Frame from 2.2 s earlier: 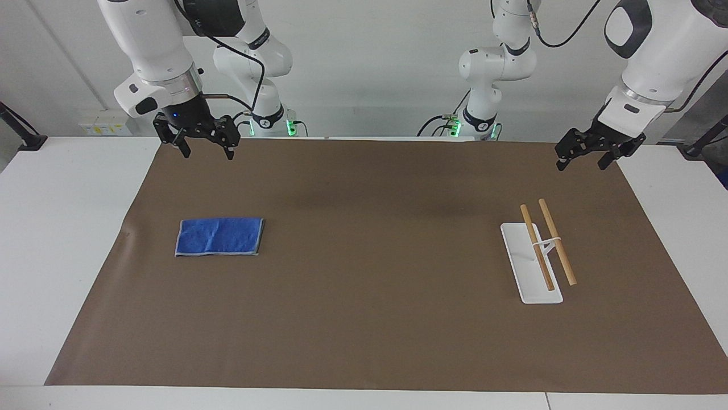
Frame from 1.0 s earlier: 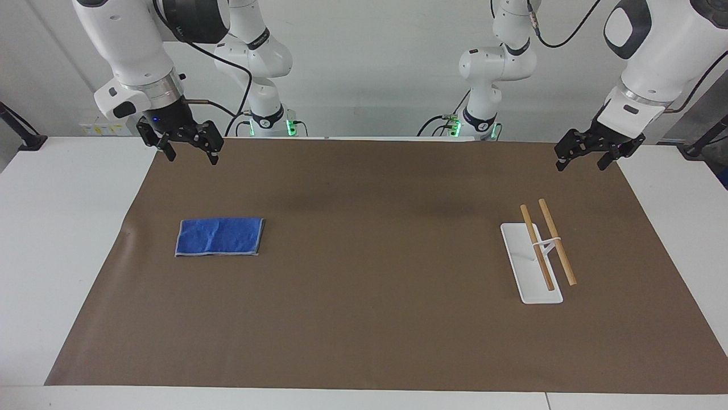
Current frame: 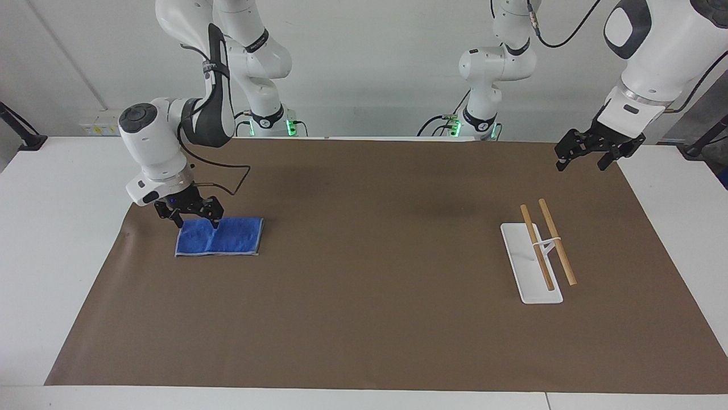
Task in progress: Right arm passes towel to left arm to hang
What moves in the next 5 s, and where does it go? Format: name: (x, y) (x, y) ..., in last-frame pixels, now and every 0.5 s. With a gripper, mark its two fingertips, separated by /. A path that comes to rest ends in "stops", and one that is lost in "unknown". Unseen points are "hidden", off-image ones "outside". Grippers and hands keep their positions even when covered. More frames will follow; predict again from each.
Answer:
blue towel: (220, 237) (220, 237) (220, 237) (220, 237) (229, 238) (267, 228) (321, 210) (371, 194) (399, 182) (411, 179) (413, 179)
robot's left gripper: (562, 168)/(601, 166) (562, 168)/(600, 166) (562, 168)/(600, 167) (561, 170)/(600, 169) (561, 171)/(600, 170) (560, 171)/(599, 170) (567, 180)/(608, 179) (523, 183)/(558, 177) (504, 202)/(515, 187) (474, 205)/(470, 184) (447, 195)/(440, 173)
robot's right gripper: (183, 226)/(216, 226) (186, 239)/(217, 240) (196, 242)/(227, 243) (203, 242)/(228, 242) (216, 242)/(217, 242) (261, 226)/(263, 226) (321, 208)/(323, 208) (360, 192)/(362, 192) (389, 182)/(390, 182) (404, 177)/(405, 177) (405, 178)/(406, 177)

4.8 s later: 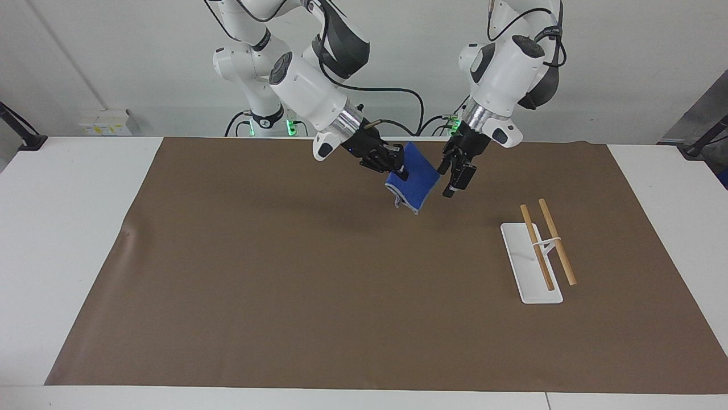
blue towel: (413, 179) (413, 179) (412, 179) (412, 179) (412, 179) (412, 179) (412, 179) (412, 183) (437, 201) (484, 229) (520, 236)
robot's left gripper: (447, 196)/(441, 175) (449, 196)/(439, 175) (444, 196)/(433, 175) (446, 199)/(434, 179) (444, 201)/(431, 183) (438, 200)/(431, 191) (436, 197)/(436, 196) (436, 197)/(435, 196) (437, 197)/(437, 197) (496, 217)/(496, 216) (570, 226)/(570, 225)
robot's right gripper: (405, 178)/(406, 177) (405, 178)/(406, 178) (404, 178)/(406, 178) (404, 179)/(405, 178) (403, 179)/(405, 179) (403, 179)/(405, 179) (403, 179)/(404, 179) (399, 180)/(407, 179) (362, 186)/(386, 184) (293, 184)/(323, 186) (237, 174)/(272, 177)

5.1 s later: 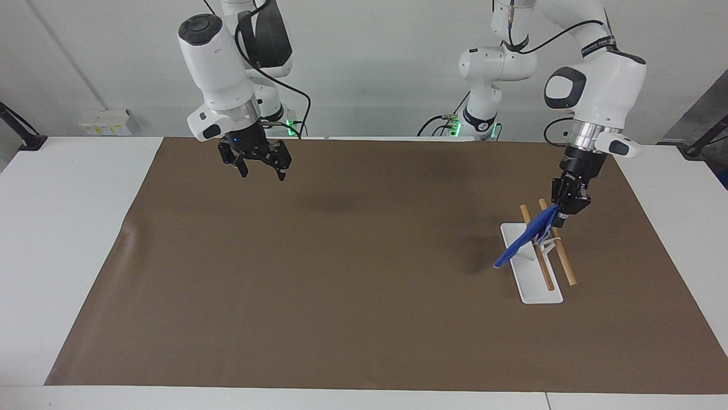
blue towel: (529, 236) (550, 239) (549, 244) (560, 250) (565, 252) (559, 253) (548, 254) stops
robot's left gripper: (584, 225)/(584, 225) (594, 227)/(594, 227) (615, 240)/(614, 240) (634, 239)/(634, 239) (623, 254)/(623, 254) (624, 260)/(621, 254) (628, 262)/(621, 249) (610, 257)/(607, 243) (588, 224)/(597, 211) (580, 178)/(601, 172) (571, 149)/(604, 144)
robot's right gripper: (225, 175)/(261, 177) (201, 167)/(239, 170) (185, 154)/(224, 156) (185, 159)/(224, 162) (183, 158)/(222, 162) (190, 161)/(228, 166) stops

